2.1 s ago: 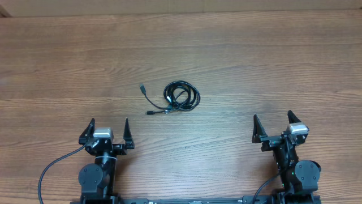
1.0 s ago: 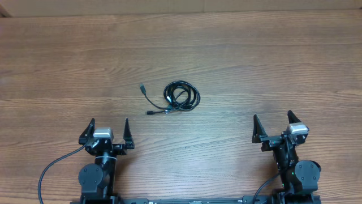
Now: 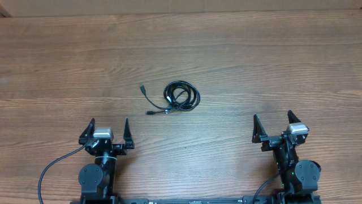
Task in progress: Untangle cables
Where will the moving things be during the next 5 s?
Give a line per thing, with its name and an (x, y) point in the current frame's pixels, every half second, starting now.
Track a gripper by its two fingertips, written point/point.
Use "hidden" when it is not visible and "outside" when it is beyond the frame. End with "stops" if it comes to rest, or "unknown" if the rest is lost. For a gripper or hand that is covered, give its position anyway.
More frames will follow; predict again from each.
robot's left gripper: (95, 120)/(125, 119) (95, 120)/(125, 119) (117, 117)/(138, 120) (99, 108)/(127, 119) (100, 97)/(133, 96) (130, 114)/(156, 105) (145, 111)/(171, 106) (133, 106)/(159, 99) (117, 102)/(143, 92) (116, 101)/(142, 91) (111, 103)/(138, 94)
robot's right gripper: (257, 115)/(288, 111) (257, 115)/(288, 111) (257, 115)/(288, 111) (257, 115)/(288, 111) (257, 115)/(288, 111) (257, 115)/(287, 110) (228, 148)/(239, 126) (246, 140)/(262, 120) (239, 106)/(250, 108) (183, 95)/(205, 104) (181, 95)/(194, 107)

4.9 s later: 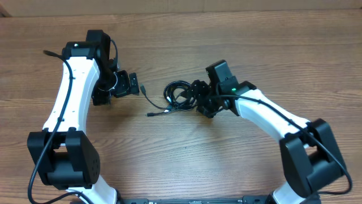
short black cable: (176, 100) (176, 100) (176, 100) (178, 104) (205, 74) (219, 76) (219, 130) (233, 111) (227, 108) (215, 99) (207, 97)
long coiled black cable: (178, 96) (178, 96) (178, 96) (175, 97) (173, 101) stops
robot's left gripper: (111, 103)/(138, 94) (111, 103)/(137, 93) (111, 103)/(137, 93) (111, 104)/(137, 95) (111, 104)/(137, 95) (142, 106)/(161, 102) (180, 104)/(194, 112) (204, 113)/(210, 127) (222, 94)/(217, 115) (224, 94)/(219, 109) (224, 95)/(220, 105)
robot's right gripper: (183, 95)/(196, 107) (179, 98)/(189, 106) (177, 94)/(185, 100) (171, 88)/(171, 88) (190, 39)/(190, 39) (211, 51)/(211, 51) (221, 64)/(221, 64) (236, 45)/(236, 45) (219, 29)/(219, 29) (208, 28)/(208, 28) (207, 26)/(207, 26)

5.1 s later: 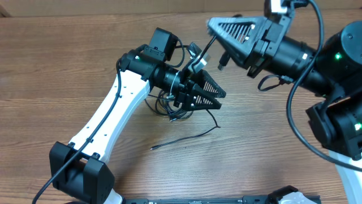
short black cable: (206, 97) (212, 97) (214, 96) (214, 96) (216, 94) (217, 97) (222, 86) (230, 64) (189, 52) (136, 43) (89, 39)
robot's left gripper: (224, 95)/(220, 104) (223, 97)/(221, 103) (223, 97)/(221, 102) (223, 99)/(222, 100) (222, 99)/(222, 101) (222, 99)/(222, 100) (219, 85)/(219, 85) (233, 18)/(233, 18) outside outside outside
robot's right gripper: (212, 22)/(212, 22) (236, 11)/(236, 11) (251, 6)/(251, 6) (249, 8)/(249, 8) outside (271, 9)/(271, 11) (289, 43)/(297, 63) (285, 52)/(305, 80) stops

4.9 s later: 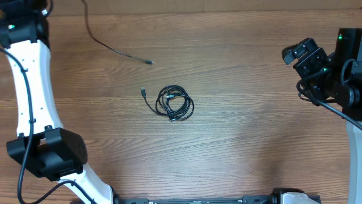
short black cable: (93, 35) (70, 54) (59, 75) (48, 91) (50, 93) (50, 93) (50, 93) (50, 93) (50, 90) (55, 79) (60, 68)
robot's left gripper: outside (41, 1)/(42, 1) (55, 46)/(56, 46) (48, 73)/(60, 71) (38, 60)/(64, 46) (41, 85)/(61, 58) (47, 95)/(61, 69) (52, 99)/(59, 75) (59, 94)/(61, 84) (51, 74)/(51, 74) (59, 36)/(59, 36)

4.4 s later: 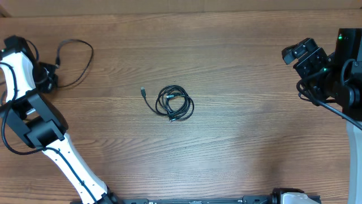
short black cable: (54, 82) (59, 70) (64, 59) (67, 52) stops
long coiled black cable: (173, 103) (173, 103) (173, 103) (173, 103) (173, 103) (173, 103) (173, 103) (173, 103) (173, 103) (180, 99) (185, 96)
robot's left gripper: (56, 84)/(56, 84) (55, 38)/(55, 38) (42, 54)/(58, 41) (44, 62)/(64, 44) (101, 50)/(126, 39) (153, 93)/(179, 95) (173, 108)/(191, 114) (178, 108)/(184, 110) (177, 107)/(177, 107) (186, 71)/(186, 71) (179, 40)/(179, 40)

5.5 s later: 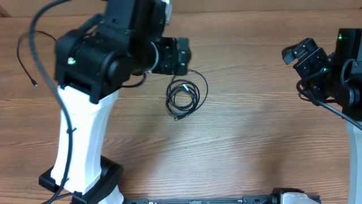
robot's left gripper: (157, 56)/(190, 57) (154, 76)/(187, 77) (143, 69)/(170, 66) (157, 90)/(179, 89) (168, 100)/(179, 100) (169, 91)/(178, 91) (159, 96)/(177, 97) (159, 99)/(173, 100) (155, 101)/(164, 101) (157, 103)/(164, 102) (158, 85)/(158, 84)

